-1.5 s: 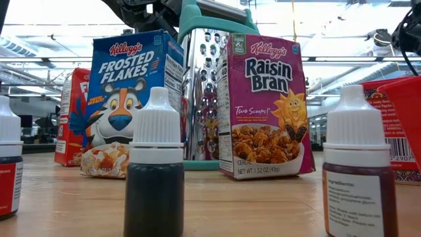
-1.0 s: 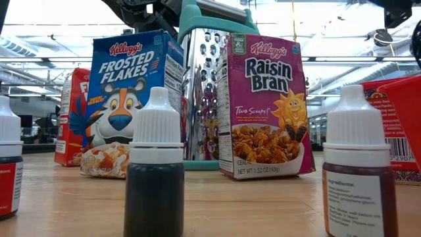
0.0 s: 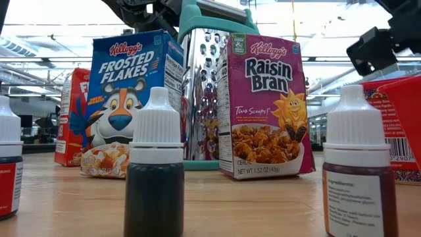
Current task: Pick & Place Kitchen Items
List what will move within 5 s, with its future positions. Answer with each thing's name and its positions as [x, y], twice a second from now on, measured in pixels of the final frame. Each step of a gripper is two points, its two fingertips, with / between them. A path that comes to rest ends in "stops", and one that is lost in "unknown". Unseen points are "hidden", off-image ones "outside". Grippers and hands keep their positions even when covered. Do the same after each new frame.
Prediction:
robot's right gripper: [386, 23]/[356, 46] [406, 47]/[370, 68] [418, 48]/[372, 71] [406, 44]/[342, 64] [400, 60]/[336, 71] outside/[350, 71] outside/[353, 72] outside/[349, 82] [413, 75]/[345, 75] [412, 74]/[345, 75] outside/[350, 56]

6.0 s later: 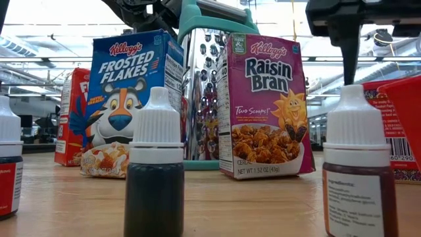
red paprika tin: [398, 130] [391, 130] [380, 130] [385, 111] [403, 58] hidden hidden hidden hidden hidden hidden
robot's right gripper: outside/[353, 83] outside/[346, 94] [410, 116]/[356, 113] [418, 99]/[367, 100] outside/[402, 60] outside outside outside outside outside outside

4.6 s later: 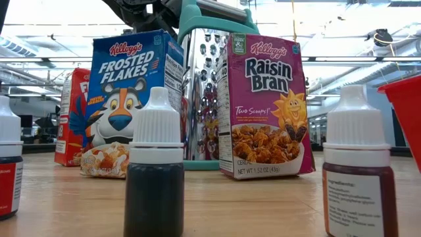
robot's right gripper: outside outside outside outside outside outside/[374, 14] [356, 71]/[342, 83] [359, 66]/[334, 92] [344, 103]/[328, 114] [339, 125]/[321, 131] [339, 141]/[326, 144]

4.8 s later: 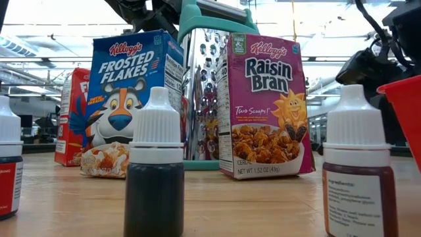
robot's right gripper: [341, 142]/[325, 145] [339, 139]/[329, 142] [335, 138]/[331, 139] [349, 98]/[342, 103] [412, 26]/[394, 35] outside outside outside outside outside outside

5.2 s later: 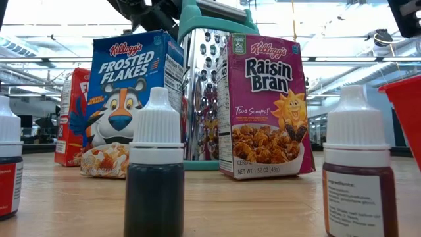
purple Raisin Bran cereal box: [265, 107] [265, 107] [265, 107] [265, 107] [255, 107] [240, 107] [226, 107] [223, 106] [221, 105] [217, 104] [202, 102]
robot's left gripper: [215, 82]/[226, 78] [213, 52]/[225, 45] [209, 10]/outside outside outside [199, 4]/outside stops
robot's right gripper: outside outside [405, 14]/[362, 32] [335, 39]/[316, 52] [306, 39]/[289, 55] [274, 64]/[265, 76] [256, 81]/[254, 86] [259, 83]/[259, 84] [261, 68]/[255, 76] [252, 58]/[246, 70] [246, 51]/[241, 67]

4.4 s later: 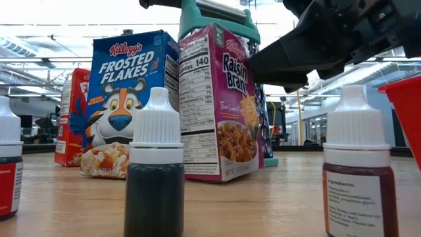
metal box grater with teal trim: [220, 84] [219, 83] [219, 82] [218, 80] [204, 77] [179, 72] [172, 71] hidden hidden hidden hidden
purple Raisin Bran cereal box: [219, 105] [204, 102] [190, 99] [175, 97] [175, 95] [178, 92] stops
blue Frosted Flakes cereal box: [134, 104] [127, 105] [120, 105] [114, 106] [112, 106] [107, 104] [101, 100] stops
red Froot Loops cereal box: [84, 117] [84, 117] [84, 117] [84, 117] [84, 117] [69, 117] [46, 117] stops
robot's left gripper: [199, 5]/outside [199, 5]/outside [198, 7]/outside [198, 7]/outside outside outside [170, 4]/outside outside outside [132, 9]/outside [121, 19]/outside
robot's right gripper: [252, 59]/[246, 71] [247, 57]/[242, 71] [225, 63]/[220, 78] [219, 71]/[219, 72] [225, 73]/[223, 76] [233, 60]/[226, 72] [232, 60]/[226, 71] [232, 60]/[226, 71] [233, 61]/[226, 72] [234, 64]/[228, 75] [235, 67]/[229, 78]

